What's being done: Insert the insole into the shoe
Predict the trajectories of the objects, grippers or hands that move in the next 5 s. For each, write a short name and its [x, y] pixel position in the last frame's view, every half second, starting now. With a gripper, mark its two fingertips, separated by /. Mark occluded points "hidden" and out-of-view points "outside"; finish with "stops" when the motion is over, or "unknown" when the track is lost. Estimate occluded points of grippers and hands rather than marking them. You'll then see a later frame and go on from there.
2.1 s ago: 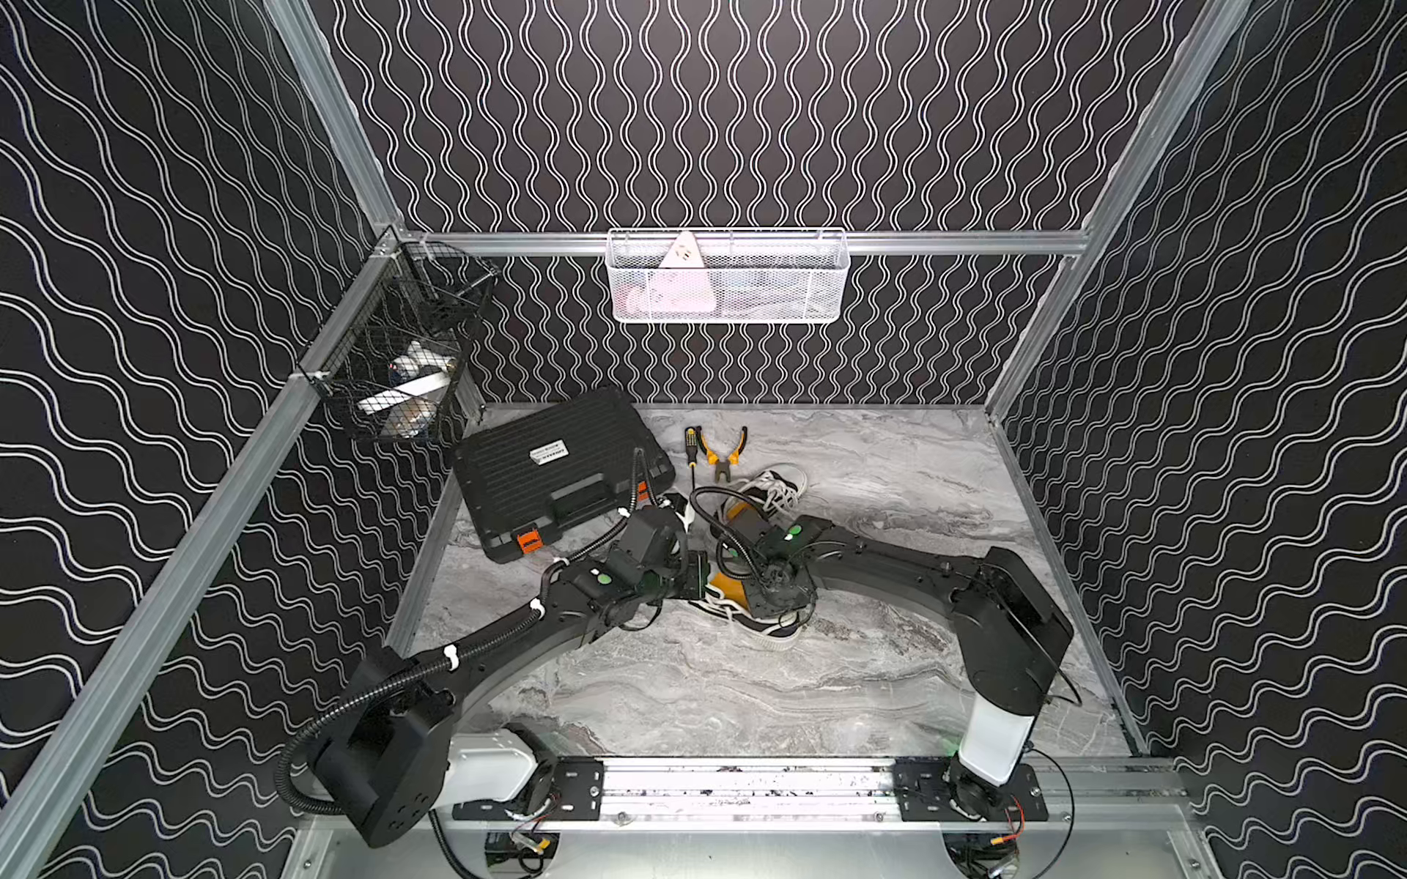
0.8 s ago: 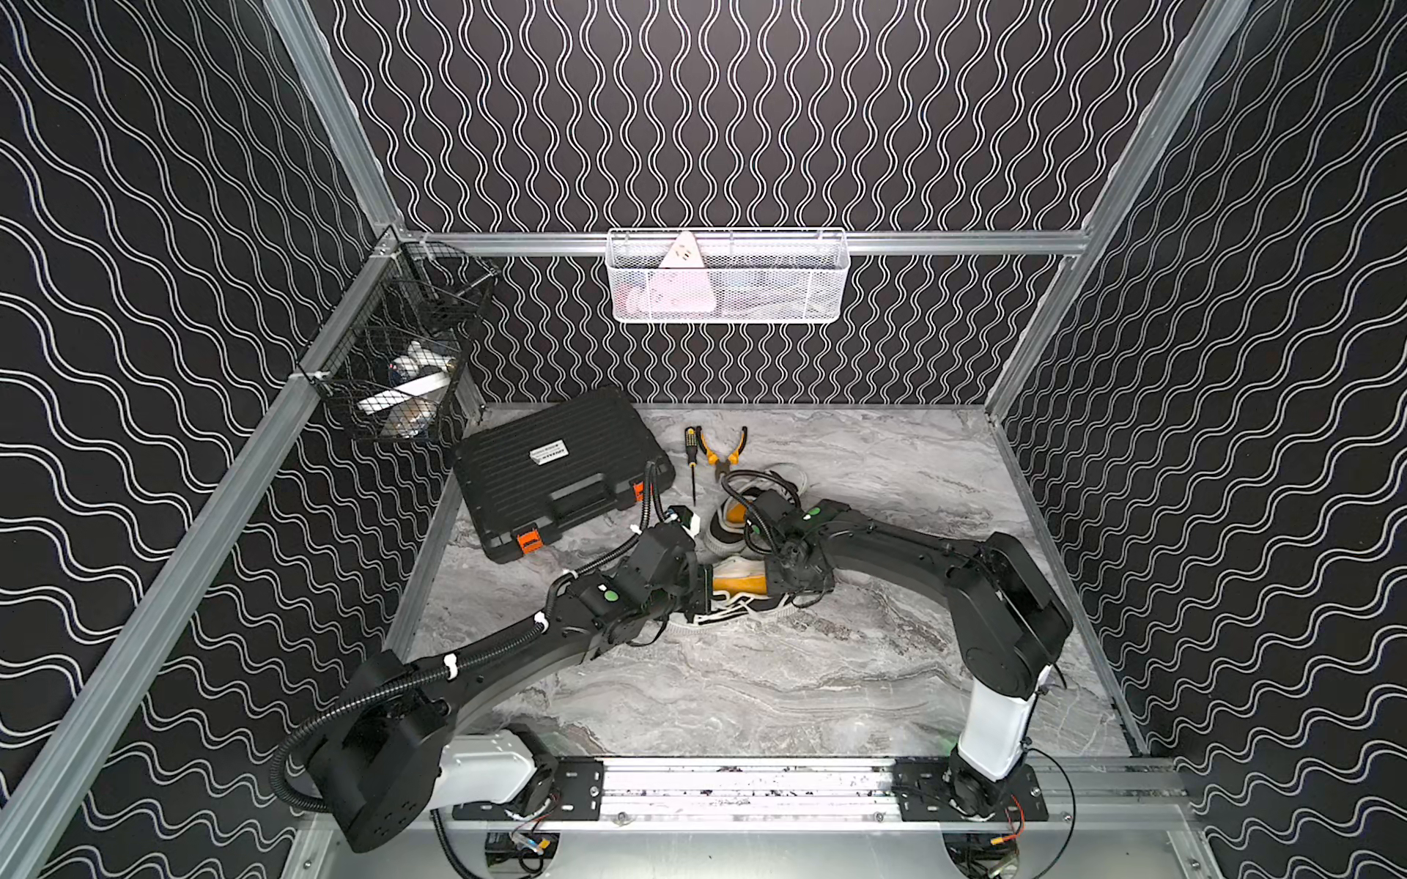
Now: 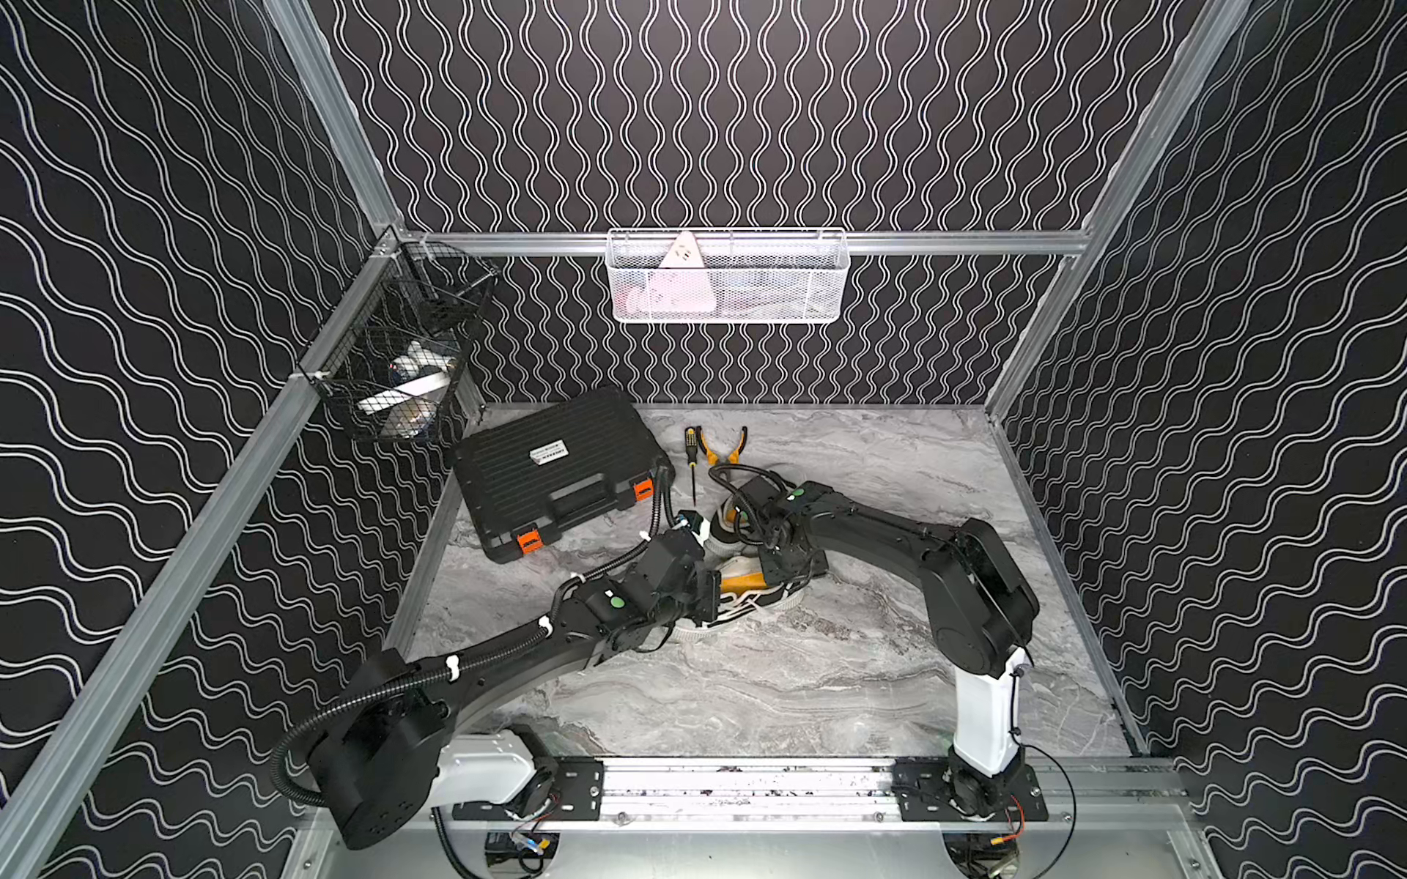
black sneaker with white laces: [759, 585] [763, 585] [766, 584] [768, 583] [767, 587] [764, 596] [760, 607] [745, 620] [736, 626] [730, 628] [724, 628]
orange insole: [752, 580] [756, 580] [758, 579] [760, 578] [760, 583] [759, 591] [758, 603] [747, 618] [738, 626] [732, 628] [725, 627]
robot's left gripper: [717, 584]/[719, 584] [722, 590]/[724, 590] [722, 585]/[724, 586] [726, 587]/[728, 587] [723, 585]/[725, 585] [721, 584]/[723, 585] [723, 582]/[725, 583] [725, 581]/[727, 582] [684, 615]/[741, 626] [669, 627]/[715, 630] [688, 626]/[707, 627]
robot's right gripper: [782, 578]/[810, 572] [785, 569]/[812, 562] [791, 573]/[822, 563] [805, 574]/[817, 569] [779, 612]/[810, 607] [779, 603]/[811, 594] [796, 613]/[809, 608] [745, 606]/[774, 601] [741, 620]/[748, 620] [737, 617]/[752, 622] [727, 619]/[751, 626]

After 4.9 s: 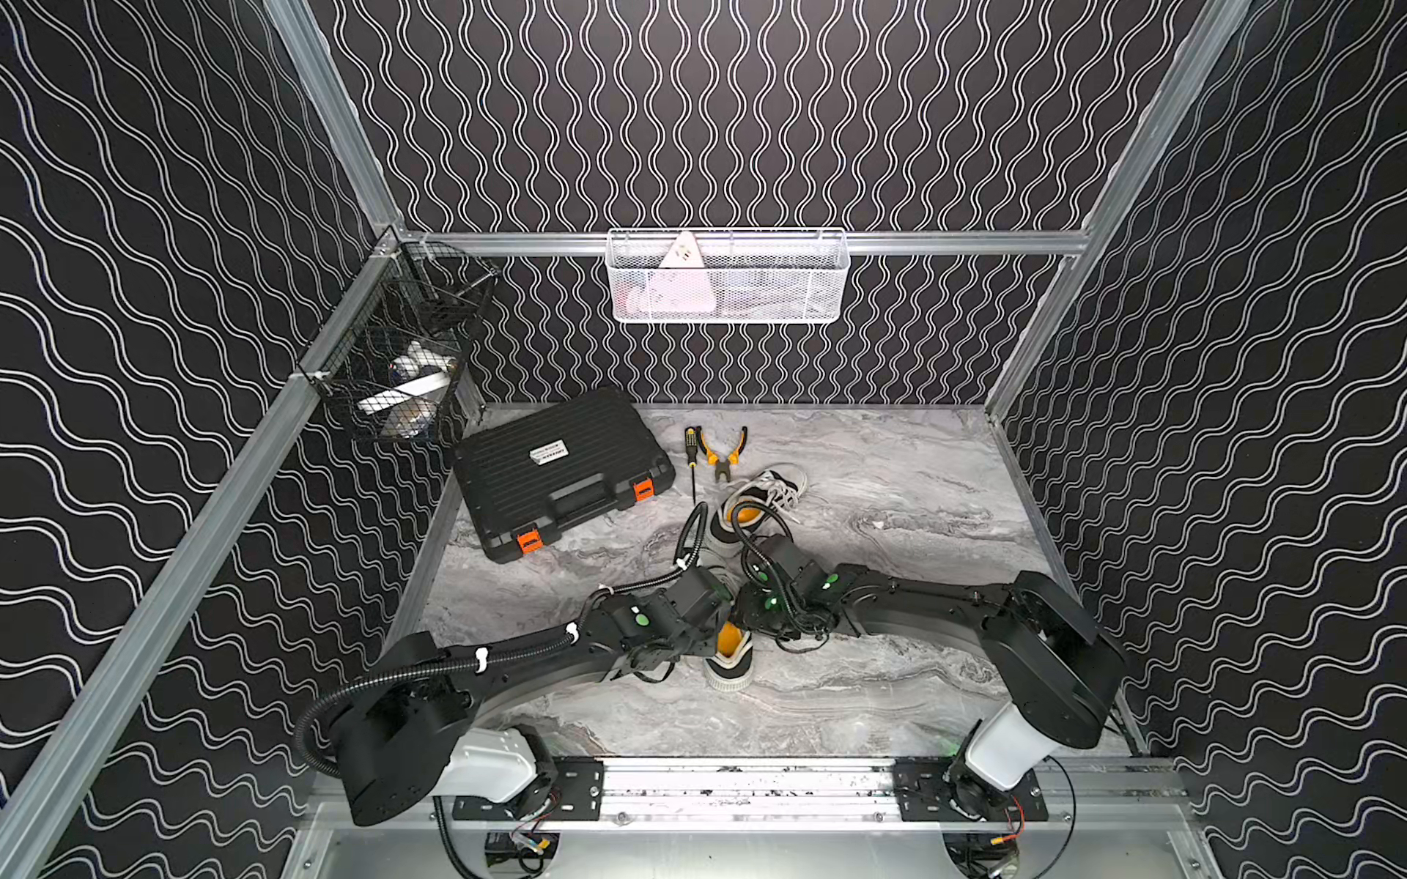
black sneaker with white laces: [725, 628] [714, 627] [706, 622] [707, 617] [720, 617] [746, 617] [779, 609] [813, 598] [832, 591] [829, 589] [832, 578]
orange insole: [728, 628] [714, 622] [706, 618] [707, 614] [720, 615] [748, 617] [780, 608] [813, 596] [832, 589] [829, 587] [832, 576]
robot's left gripper: [685, 624]/[714, 627] [689, 632]/[695, 633] [668, 625]/[674, 625] [679, 625]/[683, 625] [702, 623]/[706, 624] [680, 604]/[718, 609] [715, 544]/[754, 552] [726, 505]/[756, 511] [715, 499]/[741, 505] [712, 493]/[740, 501] [716, 500]/[722, 503]
robot's right gripper: [729, 617]/[750, 624] [717, 609]/[731, 615] [720, 600]/[729, 603] [728, 600]/[754, 598] [733, 609]/[758, 606] [759, 612]/[761, 612] [860, 603]/[862, 604] [863, 598]/[865, 599] [856, 594]/[858, 595] stops

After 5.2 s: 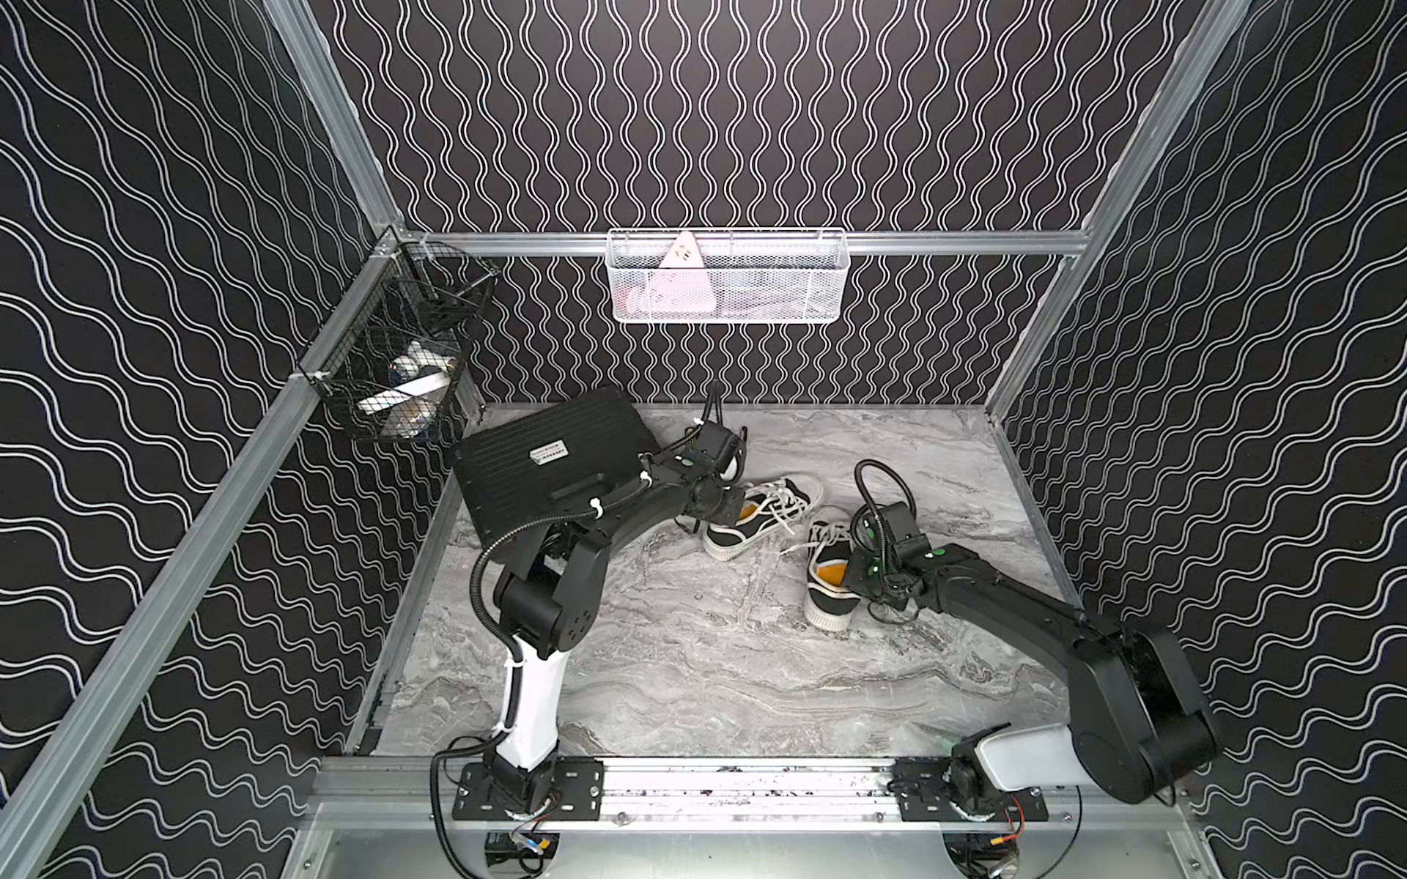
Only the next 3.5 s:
black sneaker with white laces: [833, 574] [822, 556] [800, 545] [794, 536] stops
orange insole: [833, 571] [822, 554] [800, 541] [793, 533] stops
robot's left gripper: [725, 510]/[729, 511] [721, 531]/[724, 531] [712, 525]/[731, 521] [703, 519]/[728, 511] [684, 508]/[710, 503] [623, 490]/[676, 478] [529, 552]/[585, 546] [548, 542]/[600, 541]
robot's right gripper: [854, 580]/[856, 581] [842, 560]/[843, 561] [818, 547]/[819, 547] [810, 528]/[813, 529] [800, 528]/[808, 531] [807, 496]/[854, 508] [907, 505]/[962, 523] [934, 531]/[983, 554]

